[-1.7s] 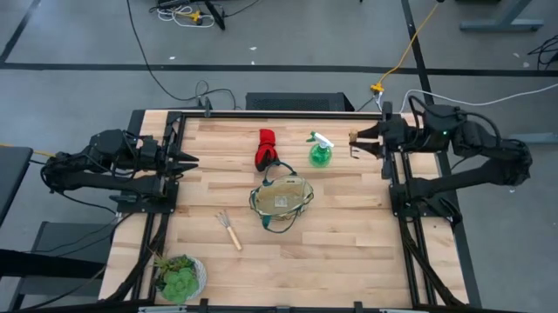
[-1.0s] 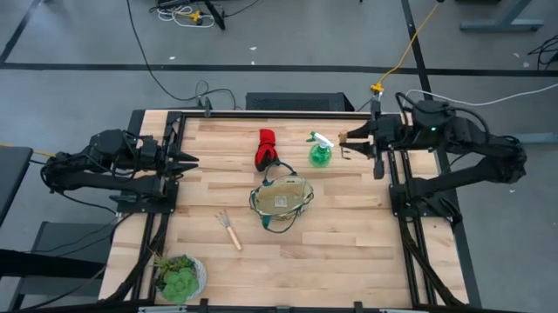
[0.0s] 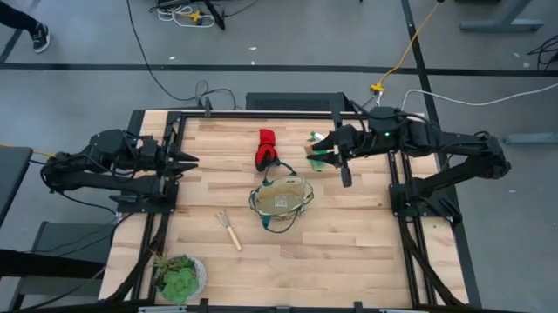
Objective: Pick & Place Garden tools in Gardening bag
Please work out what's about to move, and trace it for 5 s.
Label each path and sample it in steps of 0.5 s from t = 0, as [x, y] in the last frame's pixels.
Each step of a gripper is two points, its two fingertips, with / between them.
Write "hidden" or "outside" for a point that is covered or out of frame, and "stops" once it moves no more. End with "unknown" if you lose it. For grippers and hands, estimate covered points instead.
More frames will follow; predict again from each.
small wooden-handled hand rake: [311, 157] [299, 167] [292, 172] [294, 170] [295, 170] [290, 180] [283, 188] [280, 191] stops
robot's right gripper: [307, 156]/[306, 151] [293, 169]/[292, 165] [287, 175]/[286, 170] [290, 169]/[289, 165] [292, 168]/[291, 163] [288, 183]/[287, 179] [282, 192]/[281, 187] stops

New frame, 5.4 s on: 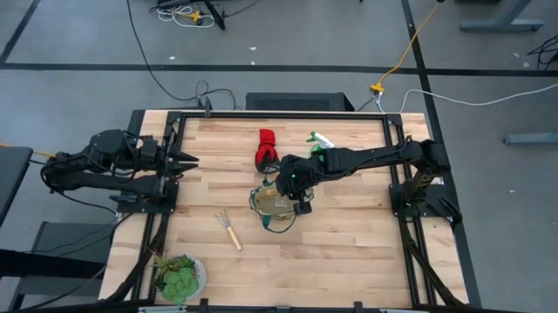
robot's right gripper: [282, 195]/[281, 191] [283, 197]/[281, 189] [283, 198]/[281, 189] [285, 184]/[284, 174] [293, 169]/[293, 164] [294, 163]/[294, 162] [296, 157]/[296, 157] [301, 148]/[301, 148] [305, 135]/[305, 134] [306, 130]/[306, 130] [305, 130]/[305, 130]

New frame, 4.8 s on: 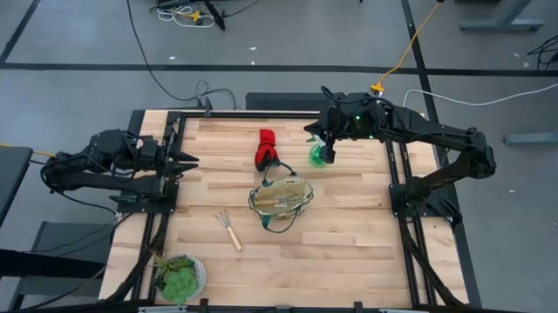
robot's left gripper: [199, 161]/[199, 166] [200, 155]/[200, 160] [200, 158]/[199, 163] [200, 158]/[199, 163] [206, 155]/[206, 160] [226, 165]/[225, 170] [235, 166]/[233, 171] [233, 169]/[231, 176] [231, 167]/[226, 184] [239, 191]/[231, 208] [238, 212]/[228, 228]
robot's right gripper: [305, 129]/[305, 129] [304, 130]/[304, 130] [327, 117]/[327, 117] [336, 125]/[336, 125] [333, 135]/[333, 135] [339, 133]/[339, 133] stops

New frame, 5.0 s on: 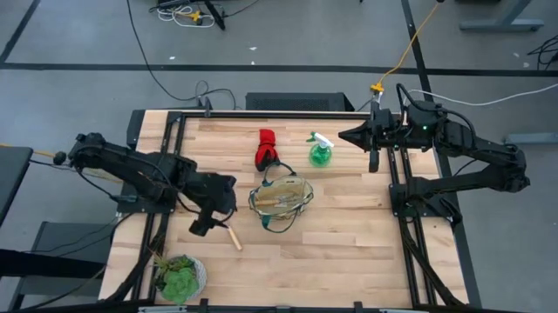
robot's left gripper: [237, 213]/[227, 229] [233, 219]/[224, 235] [235, 215]/[224, 229] [236, 221]/[225, 235] [239, 226]/[228, 239] [243, 229]/[232, 242] [240, 229]/[229, 243] [234, 229]/[224, 242] [236, 229]/[225, 240] [241, 235]/[229, 245] [242, 235]/[230, 245]

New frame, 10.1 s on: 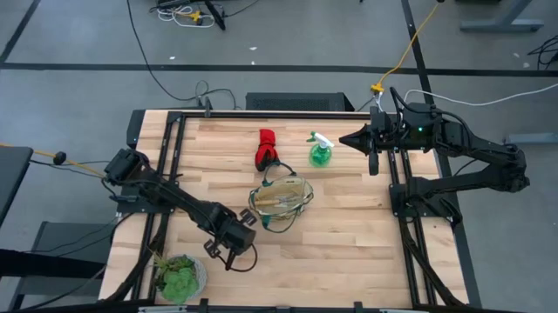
robot's left gripper: [241, 237]/[238, 241] [252, 242]/[249, 245] [251, 243]/[251, 243] [255, 249]/[253, 251] [258, 258]/[248, 266] [258, 260]/[245, 272] [257, 268]/[244, 274] [265, 277]/[252, 279] [262, 281]/[249, 282] [264, 280]/[251, 280] [261, 278]/[251, 278]
robot's right gripper: [340, 140]/[340, 140] [340, 140]/[340, 140] [339, 142]/[339, 142] [339, 142]/[340, 142] [340, 142]/[340, 142] [340, 144]/[340, 144] [340, 144]/[340, 144] [342, 148]/[342, 148] stops

